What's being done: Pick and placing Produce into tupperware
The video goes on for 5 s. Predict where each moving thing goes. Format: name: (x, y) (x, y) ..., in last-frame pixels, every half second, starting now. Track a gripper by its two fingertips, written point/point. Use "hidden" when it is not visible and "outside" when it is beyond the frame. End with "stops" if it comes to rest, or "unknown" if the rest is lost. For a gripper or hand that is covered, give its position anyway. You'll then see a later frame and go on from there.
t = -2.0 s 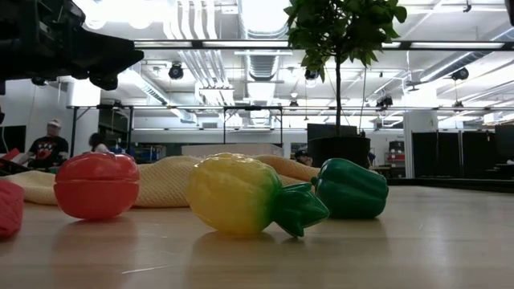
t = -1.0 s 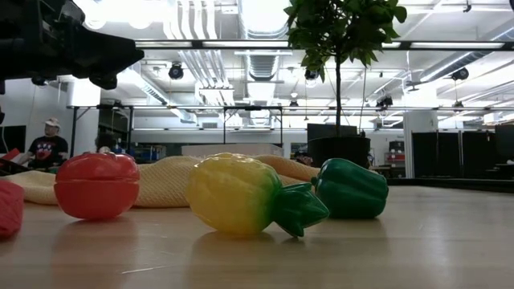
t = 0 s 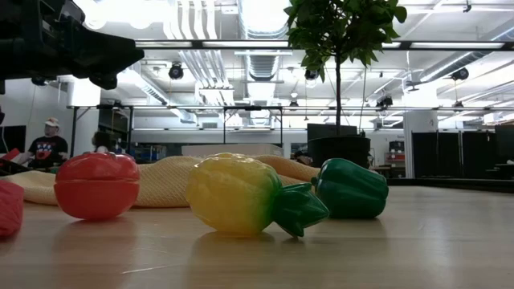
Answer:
dark purple toy grapes: hidden hidden (477, 153) (333, 97) (302, 83) (269, 77) (252, 98) (250, 123) (252, 136) hidden hidden
robot's right gripper: outside outside (464, 150)/(463, 153) (320, 99)/(326, 101) (284, 85)/(291, 86) (260, 74)/(267, 76) (242, 103)/(250, 102) (243, 121)/(251, 118) (243, 124)/(256, 120) (238, 77)/(252, 77) (285, 15)/(292, 28)

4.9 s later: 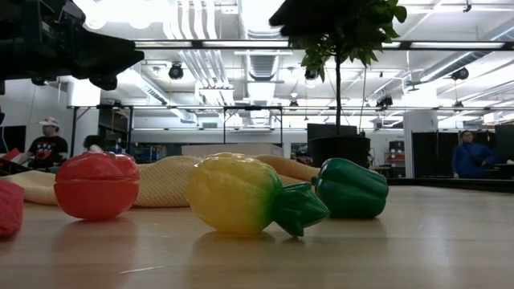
dark green toy bell pepper: (351, 189) (351, 189) (351, 189) (351, 189) (349, 187) (337, 176) (301, 142) (258, 105) (253, 102) (255, 107) hidden
robot's right gripper: (272, 27)/(281, 35) (321, 21)/(314, 52) (354, 117)/(342, 136) (355, 187)/(345, 190) (352, 199)/(344, 198) (347, 195)/(343, 196) (298, 146)/(301, 148) (244, 107)/(255, 107) (247, 109)/(259, 107) (247, 114)/(258, 113) (246, 114)/(261, 113)

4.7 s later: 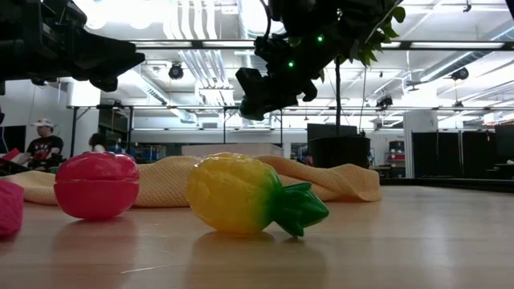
robot's left gripper: (142, 58)/(134, 52) (142, 58)/(134, 52) (142, 58)/(134, 52) (142, 58)/(134, 52) (142, 58)/(134, 52) (142, 58)/(134, 52) (141, 57)/(134, 51) (142, 57)/(134, 51) (141, 53)/(134, 46) (141, 47)/(133, 40) (141, 47)/(133, 40)
robot's right gripper: (247, 114)/(259, 113) (246, 114)/(261, 113) (245, 115)/(262, 114) (239, 112)/(259, 112) (225, 52)/(244, 59) outside/(358, 16) outside outside outside outside outside

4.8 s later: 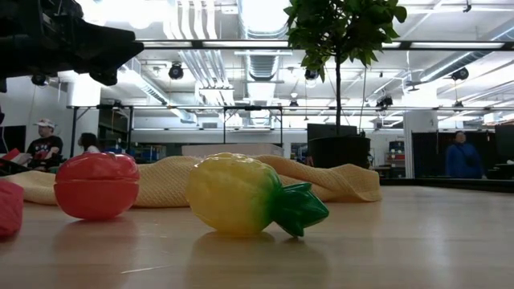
light green toy fruit: hidden hidden (506, 161) (379, 121) (279, 103) (253, 111) hidden hidden hidden hidden hidden
robot's left gripper: (141, 47)/(133, 40) (141, 47)/(133, 40) (141, 47)/(133, 40) (141, 47)/(133, 40) (143, 54)/(136, 47) (144, 56)/(137, 50) stops
robot's right gripper: outside outside outside (356, 127)/(364, 124) (250, 106)/(265, 105) (241, 107)/(251, 106) (232, 134)/(243, 134) (195, 69)/(210, 75) outside/(248, 1) outside/(458, 18) outside

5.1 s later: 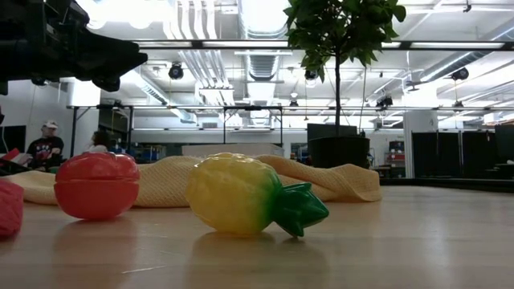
small orange-red toy produce: hidden hidden hidden hidden hidden hidden (377, 75) (292, 98) (268, 94) (253, 92) (244, 110)
robot's right gripper: outside outside outside outside outside outside (371, 66)/(375, 70) (287, 94)/(292, 94) (265, 93)/(270, 92) (250, 87)/(255, 87) (240, 106)/(244, 105)

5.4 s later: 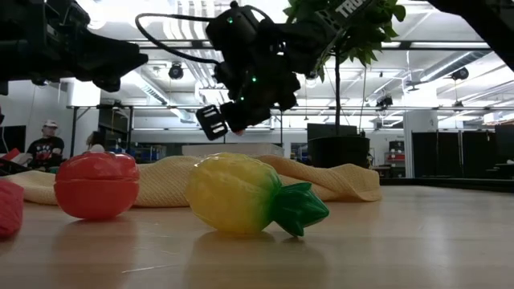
robot's left gripper: (145, 59)/(138, 53) (147, 63)/(139, 58) (146, 63)/(139, 58) (145, 55)/(138, 48) (144, 42)/(137, 34) (145, 40)/(138, 32) (148, 49)/(141, 41) (148, 49)/(141, 41) (150, 53)/(143, 46) (151, 57)/(144, 51) (160, 51)/(154, 44)
robot's right gripper: (236, 126)/(240, 124) (230, 125)/(242, 120) (210, 94)/(229, 90) outside outside outside (419, 17)/(419, 17) (399, 14)/(399, 14) (384, 33)/(384, 33) (404, 34)/(404, 34) (412, 14)/(410, 15)

